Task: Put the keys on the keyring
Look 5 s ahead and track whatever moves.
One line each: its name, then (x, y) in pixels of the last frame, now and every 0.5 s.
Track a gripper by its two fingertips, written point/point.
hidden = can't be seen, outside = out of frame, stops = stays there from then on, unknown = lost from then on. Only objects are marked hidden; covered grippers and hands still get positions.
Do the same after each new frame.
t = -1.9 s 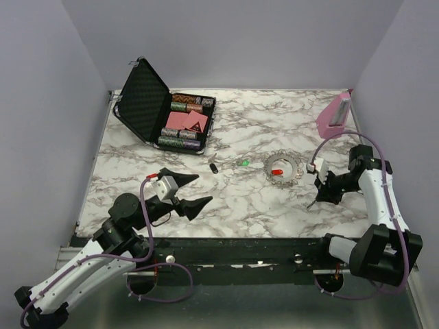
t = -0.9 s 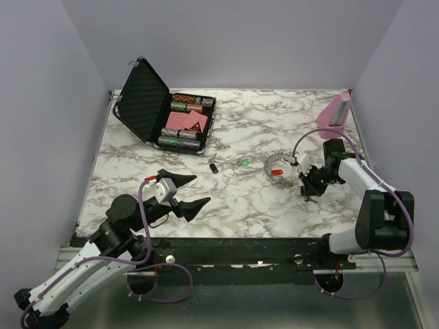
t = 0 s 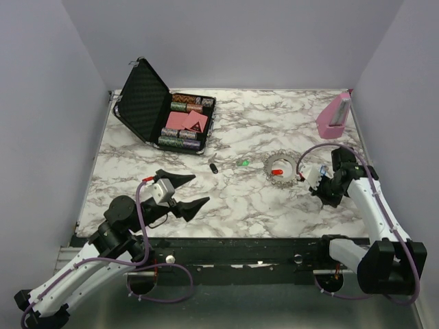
key with black-and-white tag: (322, 204) (315, 202) (308, 197) (313, 199) (326, 204) hidden (310, 197) (303, 195) (299, 193) stops
robot's right gripper: (325, 203)/(325, 203) (318, 204)/(318, 204) (309, 198)/(309, 198) (317, 189)/(317, 189) (329, 201)/(329, 201) (325, 203)/(325, 203) (310, 196)/(310, 196) (301, 192)/(301, 192) (297, 191)/(297, 191) stops

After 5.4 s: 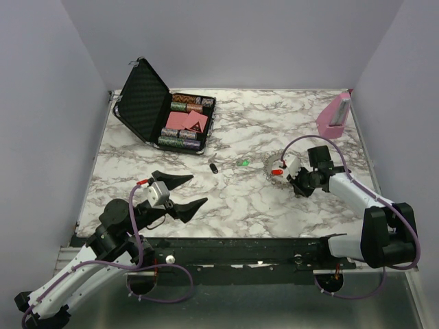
robot's left gripper: (194, 177)/(207, 197) (194, 177)/(207, 197) (192, 174)/(208, 195) (186, 168)/(206, 183) (185, 170)/(203, 186) (184, 169)/(203, 185) (183, 167)/(202, 184) (183, 167)/(202, 184) (184, 167)/(202, 184) (184, 167)/(202, 184) (189, 170)/(206, 188)
robot's right gripper: (296, 191)/(296, 190) (293, 187)/(296, 183) (274, 172)/(280, 161) (271, 165)/(281, 152) (270, 168)/(271, 150) (267, 177)/(265, 162) (266, 178)/(265, 171) (267, 176)/(266, 171) (266, 177)/(265, 174) (265, 174)/(265, 174) (261, 169)/(261, 169)

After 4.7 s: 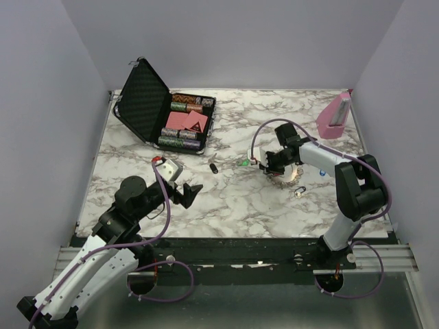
metal keyring disc with small rings: (283, 169) (274, 171) (249, 184) (261, 191) (257, 197) (257, 196) (259, 197) (256, 199) (246, 199) (249, 195) (247, 195)
key with red tag: (276, 173) hidden hidden hidden (260, 199) hidden hidden hidden (250, 203) (254, 197) (252, 196)
robot's left gripper: (184, 167)/(203, 184) (195, 173)/(209, 193) (219, 175)/(228, 196) (239, 179)/(244, 193) (252, 184)/(254, 191) (254, 181)/(255, 186) (255, 185)/(255, 185) (255, 185)/(255, 185) (246, 188)/(246, 188) (248, 182)/(248, 182) (248, 182)/(248, 182)
robot's right gripper: (265, 173)/(265, 173) (258, 166)/(258, 166) (256, 172)/(256, 172) (256, 181)/(256, 181) (256, 183)/(256, 183) (256, 183)/(256, 183) (255, 183)/(255, 183) (256, 186)/(254, 182) (253, 188)/(249, 180) stops

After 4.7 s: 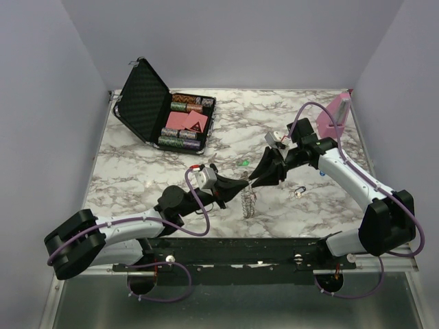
robot's left gripper: (249, 182)/(249, 182) (248, 182)/(248, 182) (248, 182)/(248, 182) (247, 182)/(247, 182) (247, 182)/(247, 182) (246, 181)/(246, 181) (246, 180)/(246, 180) (247, 181)/(247, 181) (221, 172)/(232, 189) (238, 177)/(244, 190) (245, 184)/(247, 189)

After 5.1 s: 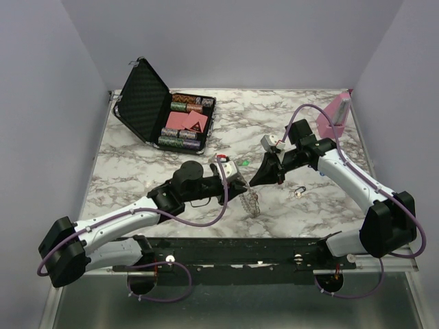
metal keyring disc with small rings: (249, 196) (248, 196) (246, 196) (242, 200) (234, 206) (234, 207) (237, 206) (238, 206) (238, 207) (238, 206) (235, 204)
key with red tag: hidden (251, 199) (250, 200) (247, 203) (239, 207) (240, 209) (241, 209) (242, 210) (243, 211) (243, 209) (241, 206)
robot's left gripper: (246, 185)/(248, 189) (248, 186)/(248, 187) (249, 185)/(249, 185) (238, 195)/(238, 195) (232, 199)/(232, 199) (238, 200)/(238, 200) (240, 196)/(240, 196) (242, 197)/(242, 197) (241, 195)/(241, 195) (240, 193)/(240, 193) (237, 192)/(237, 192)
robot's right gripper: (249, 184)/(249, 184) (249, 184)/(249, 184) (249, 184)/(249, 184) (253, 191)/(248, 180) (256, 197)/(249, 183) (254, 203)/(245, 190) (249, 203)/(243, 194) (247, 200)/(243, 194) (245, 197)/(243, 194) (242, 195)/(241, 193) (243, 196)/(239, 191)

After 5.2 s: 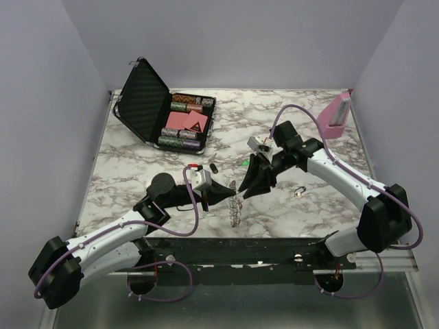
key with red tag: (240, 205) (237, 210) (231, 211) (233, 212) (237, 212) (240, 210) (243, 208) (241, 208) (239, 207) (236, 204) (235, 208)
robot's left gripper: (236, 192)/(236, 192) (233, 195)/(233, 195) (227, 199)/(227, 199) (231, 196)/(231, 196) (234, 195)/(234, 195) (237, 193)/(237, 193) (237, 192)/(237, 192) (237, 191)/(237, 191) (237, 191)/(237, 191) (233, 193)/(233, 193) (228, 198)/(228, 198)
robot's right gripper: (243, 197)/(239, 191) (246, 200)/(238, 188) (249, 199)/(241, 186) (250, 200)/(241, 187) (249, 200)/(241, 188) (247, 197)/(241, 187) (245, 199)/(238, 190) (244, 198)/(239, 192) (244, 198)/(239, 191) (246, 198)/(238, 186) (254, 187)/(247, 172)

